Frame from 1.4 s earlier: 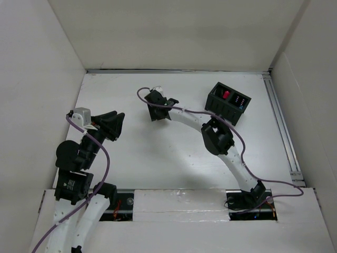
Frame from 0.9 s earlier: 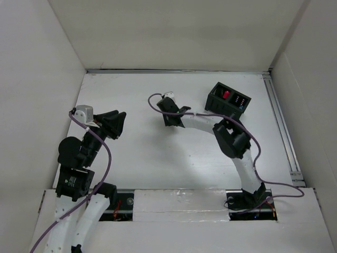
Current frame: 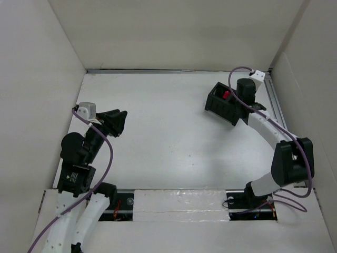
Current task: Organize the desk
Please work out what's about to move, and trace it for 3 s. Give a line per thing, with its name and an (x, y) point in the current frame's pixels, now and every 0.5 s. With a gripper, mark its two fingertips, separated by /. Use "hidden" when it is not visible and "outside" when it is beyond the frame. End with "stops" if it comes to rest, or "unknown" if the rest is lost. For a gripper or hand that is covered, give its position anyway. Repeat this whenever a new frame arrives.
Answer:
robot's left gripper: (119, 109)/(126, 111) (120, 109)/(127, 110) (120, 109)/(127, 110) (118, 108)/(132, 111) (119, 108)/(138, 111) stops
robot's right gripper: (239, 92)/(244, 94) (235, 95)/(239, 97) (231, 94)/(241, 99) (205, 93)/(205, 93) (177, 143)/(183, 139) (175, 146)/(181, 142) (173, 145)/(179, 141)

